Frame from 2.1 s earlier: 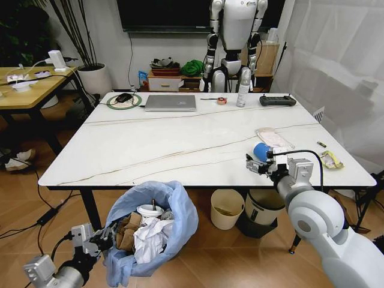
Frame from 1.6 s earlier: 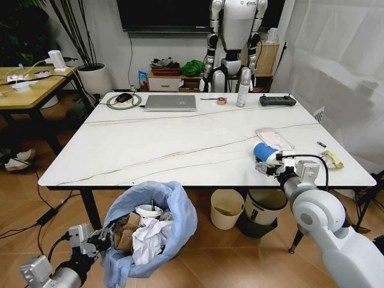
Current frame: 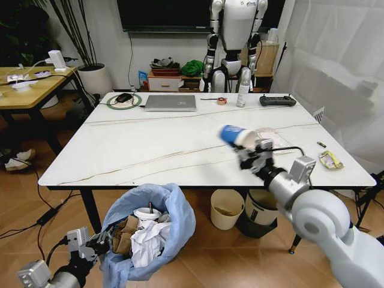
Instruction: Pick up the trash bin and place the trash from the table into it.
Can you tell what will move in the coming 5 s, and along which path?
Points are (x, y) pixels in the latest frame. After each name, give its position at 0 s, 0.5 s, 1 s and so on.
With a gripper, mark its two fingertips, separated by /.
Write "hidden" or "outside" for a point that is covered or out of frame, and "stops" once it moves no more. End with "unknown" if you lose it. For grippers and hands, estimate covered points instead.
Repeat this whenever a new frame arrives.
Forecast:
trash bin with blue liner: (148, 234) (147, 236) (146, 235) (146, 236) (146, 235) (146, 235) (146, 235) (148, 237) (150, 238) (153, 238) (157, 238)
blue and white paper cup: (238, 137) (155, 177) (141, 196) (140, 206) (141, 211) (145, 211) (145, 212) (148, 215) (150, 216) (153, 216) (157, 216)
small battery: (322, 144) (322, 144) (322, 144) (322, 144) (322, 144) (322, 144) (322, 144) (322, 144) (322, 144) (316, 144) (306, 145)
crumpled yellow wrapper: (331, 160) (331, 160) (331, 160) (331, 160) (331, 160) (331, 160) (331, 160) (331, 160) (331, 160) (324, 160) (313, 160)
flat white plastic package: (275, 141) (275, 141) (275, 141) (275, 141) (275, 141) (275, 141) (275, 141) (275, 141) (275, 141) (269, 141) (259, 141)
robot's left gripper: (114, 222)/(115, 222) (114, 225)/(114, 225) (114, 225)/(114, 225) (114, 225)/(114, 225) (113, 224)/(114, 224) (113, 224)/(113, 224) (112, 225)/(112, 225) (116, 221)/(116, 221) (120, 223)/(120, 223) (124, 224)/(124, 224) (127, 223)/(127, 223)
robot's right gripper: (230, 144)/(230, 144) (157, 189)/(156, 189) (143, 209)/(143, 209) (146, 213)/(146, 214) (147, 214)/(142, 220) (159, 200)/(143, 218) (205, 156)/(183, 166) (277, 167)/(254, 169) (297, 196)/(271, 198) (298, 203)/(273, 204) (299, 202)/(274, 203)

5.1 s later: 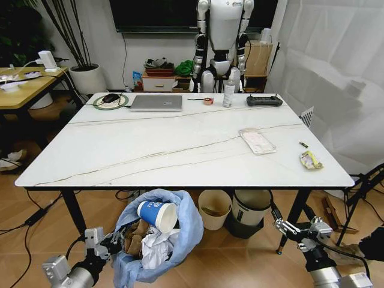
trash bin with blue liner: (158, 238) (159, 238) (160, 239) (160, 241) (157, 239) (153, 239) (150, 239) (149, 239) (149, 238) (149, 237) (149, 235)
blue and white paper cup: (158, 215) (159, 216) (160, 217) (160, 220) (156, 218) (153, 218) (150, 218) (149, 218) (149, 217) (148, 215) (148, 214)
small battery: (304, 145) (289, 145) (274, 144) (262, 144) stops
crumpled yellow wrapper: (311, 160) (294, 161) (277, 161) (263, 160) (263, 160) (263, 160) (263, 160) (263, 160) (264, 160) (267, 160) (268, 160)
flat white plastic package: (257, 141) (243, 141) (228, 141) (215, 141) stops
robot's left gripper: (127, 223)/(127, 223) (129, 224)/(129, 224) (129, 225)/(129, 225) (129, 227)/(129, 227) (123, 227)/(123, 227) (120, 229)/(120, 229) (117, 228)/(117, 228) (116, 228)/(116, 228) (116, 227)/(116, 227) stops
robot's right gripper: (299, 201)/(274, 203) (301, 200)/(276, 202) (300, 199)/(275, 201) (299, 191)/(274, 195) (293, 165)/(267, 166) (287, 150)/(263, 151) (275, 138)/(254, 139) (268, 141)/(249, 141) (273, 145)/(255, 145) (271, 145)/(256, 146) (265, 145)/(259, 146)

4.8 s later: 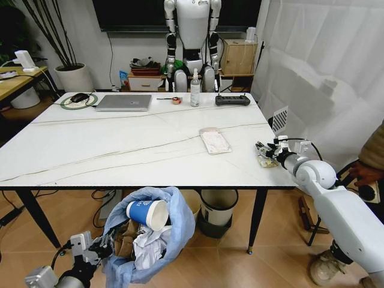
small battery: (262, 144) (262, 144) hidden hidden hidden hidden (262, 144) (261, 144) (257, 140) (245, 130) (188, 131)
robot's right gripper: (267, 145)/(258, 145) (263, 146)/(260, 146) (258, 143)/(256, 143) (260, 138)/(255, 138) (268, 139)/(252, 141) (267, 144)/(251, 145) (267, 144)/(256, 145) (261, 146)/(261, 146) (258, 142)/(258, 142) (241, 129)/(241, 129) (180, 142)/(180, 142)

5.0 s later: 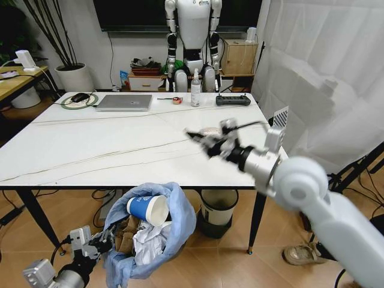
trash bin with blue liner: (149, 232) (149, 233) (149, 232) (148, 231) (147, 234) (146, 240) (144, 244) (142, 245) (145, 241) (144, 239) (144, 238)
blue and white paper cup: (149, 209) (148, 209) (148, 209) (148, 208) (146, 213) (145, 220) (144, 223) (142, 224) (145, 220) (145, 218) (144, 216)
small battery: (188, 131) (143, 178) hidden hidden hidden hidden hidden hidden hidden hidden hidden
crumpled yellow wrapper: hidden (269, 161) (269, 161) (269, 161) (269, 161) (269, 161) hidden (269, 161) (268, 160) (262, 160) (257, 160)
robot's left gripper: (116, 221)/(117, 221) (116, 222)/(117, 222) (116, 221)/(117, 221) (117, 222)/(117, 222) (115, 228)/(115, 227) (110, 237)/(111, 237) (112, 238)/(112, 238) (109, 239)/(110, 239) (111, 236)/(111, 236) (111, 234)/(111, 234) (110, 232)/(111, 232)
robot's right gripper: (180, 142)/(180, 142) (141, 187)/(141, 187) (132, 216)/(132, 216) (138, 218)/(134, 221) (156, 186)/(143, 196) (214, 151)/(194, 155) (269, 149)/(247, 149) (273, 158)/(251, 157) (274, 158)/(253, 158) (267, 159)/(255, 159) (257, 158)/(257, 158)

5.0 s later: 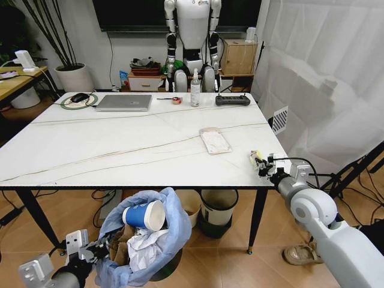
crumpled yellow wrapper: (257, 160) (209, 171) (179, 189) (160, 212) (141, 234) (144, 245) (149, 245) (154, 243) stops
robot's right gripper: (257, 158)/(257, 158) (223, 158)/(223, 158) (168, 207)/(168, 208) (145, 230)/(145, 230) (147, 230)/(144, 234) (156, 222)/(142, 237) (161, 219)/(142, 240) (175, 184)/(155, 199) (232, 148)/(211, 153) (239, 137)/(218, 146) (237, 138)/(218, 147)

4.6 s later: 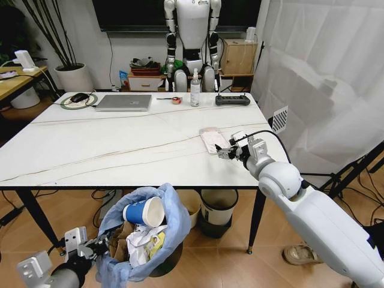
flat white plastic package: (215, 141) (215, 141) (215, 141) (215, 140) (215, 139) (213, 139) (194, 129) (154, 142) (121, 179) (120, 193) (118, 207)
robot's right gripper: (238, 136)/(217, 146) (234, 138)/(215, 148) (233, 138)/(215, 147) (229, 139)/(213, 147) (224, 142)/(217, 145) (220, 145)/(220, 145) (206, 134)/(206, 134) (167, 154)/(167, 154) (144, 205)/(144, 205) (134, 219)/(134, 219) (136, 217)/(136, 218)

